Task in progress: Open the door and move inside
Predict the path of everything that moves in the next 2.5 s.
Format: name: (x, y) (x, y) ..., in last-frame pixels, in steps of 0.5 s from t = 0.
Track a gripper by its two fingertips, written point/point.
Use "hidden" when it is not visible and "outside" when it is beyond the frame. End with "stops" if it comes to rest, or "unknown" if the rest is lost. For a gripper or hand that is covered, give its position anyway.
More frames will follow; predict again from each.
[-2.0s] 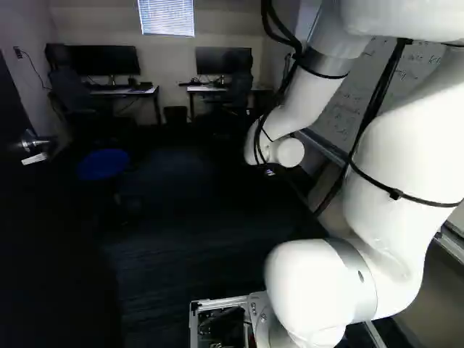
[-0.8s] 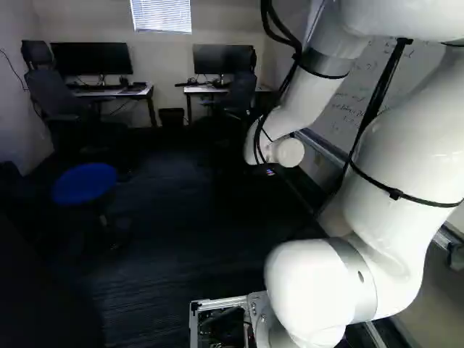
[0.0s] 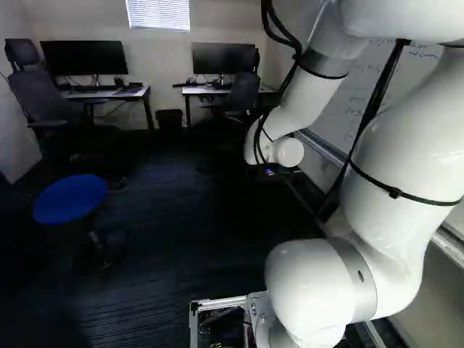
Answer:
robot's right gripper: (235, 137)/(262, 134) (235, 137)/(262, 134) (235, 139)/(263, 136) (237, 144)/(265, 142) (239, 152)/(269, 151) (240, 157)/(271, 156)

